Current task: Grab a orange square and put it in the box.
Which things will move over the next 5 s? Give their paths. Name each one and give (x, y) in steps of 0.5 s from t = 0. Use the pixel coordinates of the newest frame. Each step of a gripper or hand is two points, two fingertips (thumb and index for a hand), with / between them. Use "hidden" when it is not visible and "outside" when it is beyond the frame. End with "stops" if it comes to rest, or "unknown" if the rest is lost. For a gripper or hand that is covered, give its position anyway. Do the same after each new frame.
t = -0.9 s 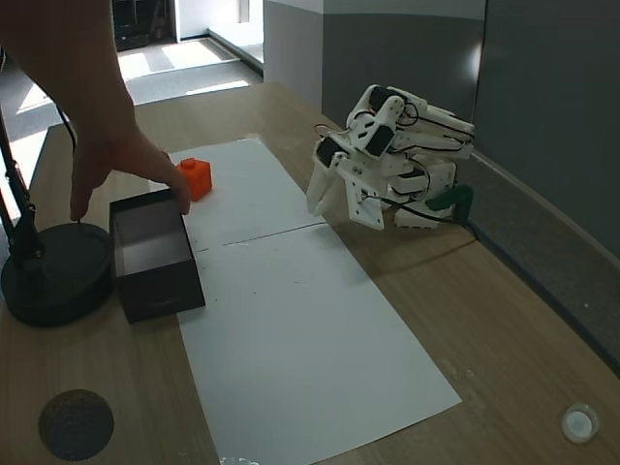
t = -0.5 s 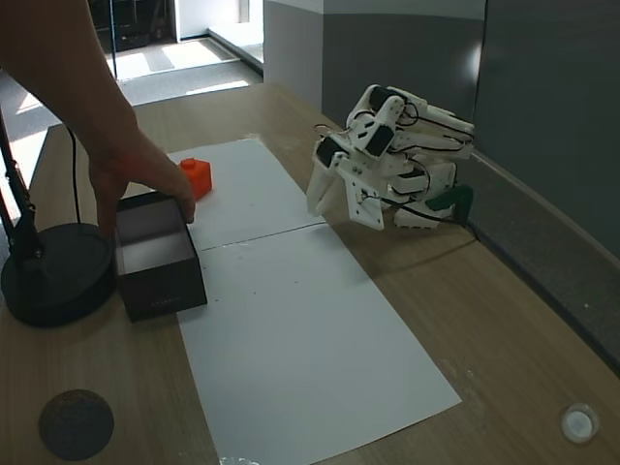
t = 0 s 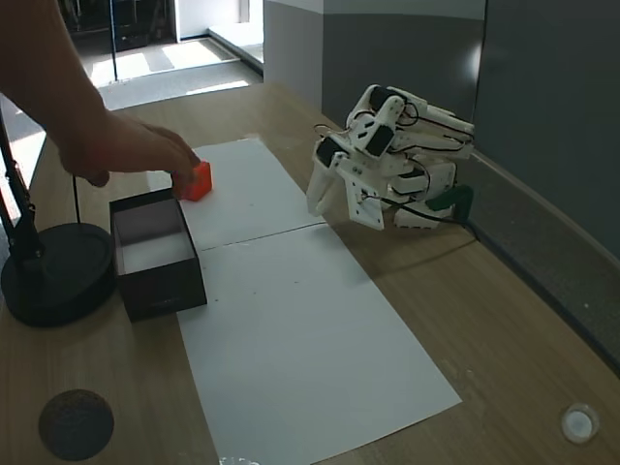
orange cube: (192, 179) (192, 179) (192, 179) (192, 179) (192, 179) (192, 179) (192, 172) (188, 132) (177, 137) (163, 191) (156, 219)
white robot gripper: (311, 211)/(317, 215) (311, 211)/(317, 215) (258, 134)/(281, 160) (210, 128)/(243, 146) (168, 148)/(205, 154) (170, 174)/(205, 174) (175, 175)/(204, 176) (164, 131)/(207, 130) (151, 135)/(199, 134) (141, 180)/(184, 181) outside
human hand: (100, 185)/(193, 181) outside outside outside outside outside (76, 77)/(91, 78) outside outside outside outside

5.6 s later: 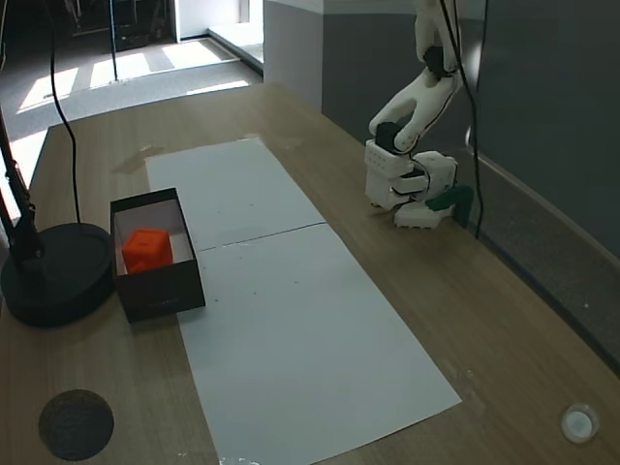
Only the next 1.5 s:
white robot gripper: outside (358, 45)/(358, 52) (301, 109)/(301, 115) (301, 192)/(309, 198)

